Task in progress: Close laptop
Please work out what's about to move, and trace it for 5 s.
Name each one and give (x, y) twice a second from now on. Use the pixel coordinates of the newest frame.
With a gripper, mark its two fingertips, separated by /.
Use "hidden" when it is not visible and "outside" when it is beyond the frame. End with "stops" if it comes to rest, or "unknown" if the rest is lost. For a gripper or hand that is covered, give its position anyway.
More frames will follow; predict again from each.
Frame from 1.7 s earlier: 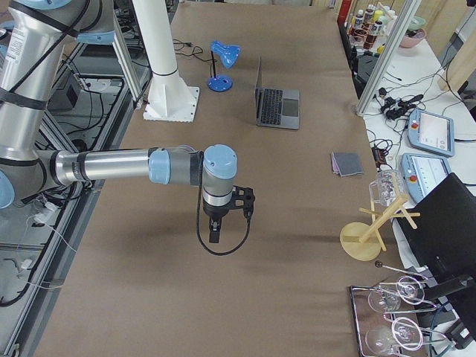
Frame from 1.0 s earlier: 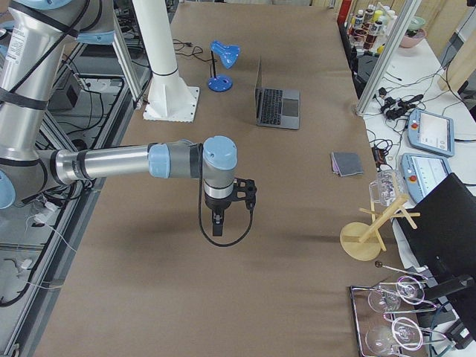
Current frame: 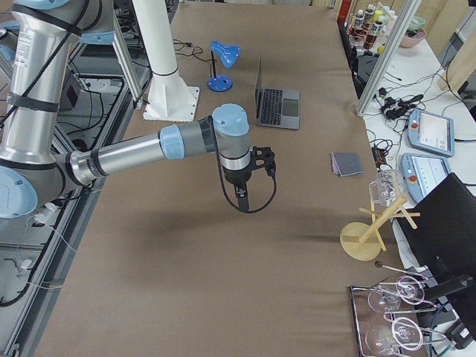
robot's left gripper: outside outside outside/(277, 3) (273, 23)/(267, 24) (259, 43)/(254, 42) (247, 58)/(246, 57) (244, 65)/(244, 65) (244, 66)/(244, 66) (248, 64)/(248, 64) (255, 62)/(255, 62) (264, 63)/(264, 63)
robot's right gripper: (240, 187)/(244, 210) (243, 188)/(249, 210) (247, 168)/(251, 191) (249, 140)/(249, 161) (240, 113)/(238, 127) (233, 107)/(233, 107) (239, 95)/(239, 95) (244, 89)/(244, 89) (248, 90)/(248, 90) (251, 92)/(251, 92) (257, 93)/(257, 93)

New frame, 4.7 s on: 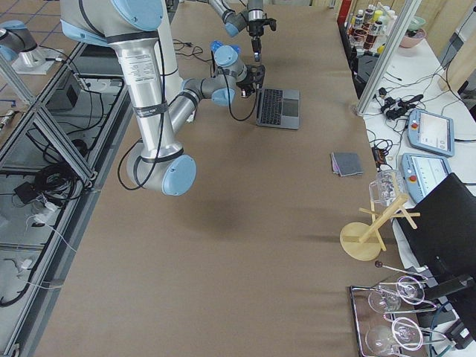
robot's left gripper: (258, 62)/(258, 62) (267, 63)/(267, 63) (275, 66)/(275, 66) (283, 72)/(283, 72) (290, 79)/(290, 79) (290, 86)/(290, 86) (290, 83)/(290, 83) (289, 60)/(288, 62) (289, 26)/(283, 31) outside/(283, 5) outside
robot's right gripper: (253, 92)/(253, 92) (259, 93)/(259, 93) (271, 96)/(271, 96) (281, 102)/(281, 102) (287, 110)/(287, 110) (290, 117)/(290, 117) (291, 109)/(291, 109) (293, 111)/(291, 118) (284, 131)/(283, 149) (270, 182)/(273, 203) (244, 217)/(247, 242)

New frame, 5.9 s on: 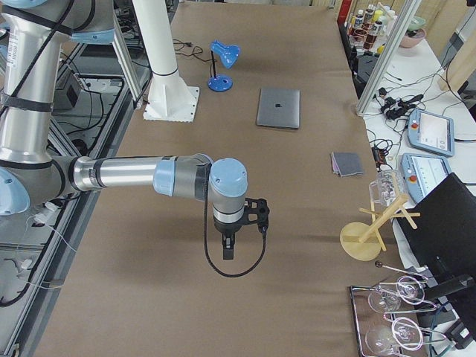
robot's right gripper: (228, 227)/(228, 254) (225, 228)/(225, 255) (223, 229)/(223, 256) (219, 230)/(217, 257) (214, 232)/(212, 259) (215, 230)/(214, 257) (217, 226)/(215, 253) (217, 225)/(216, 252) stops

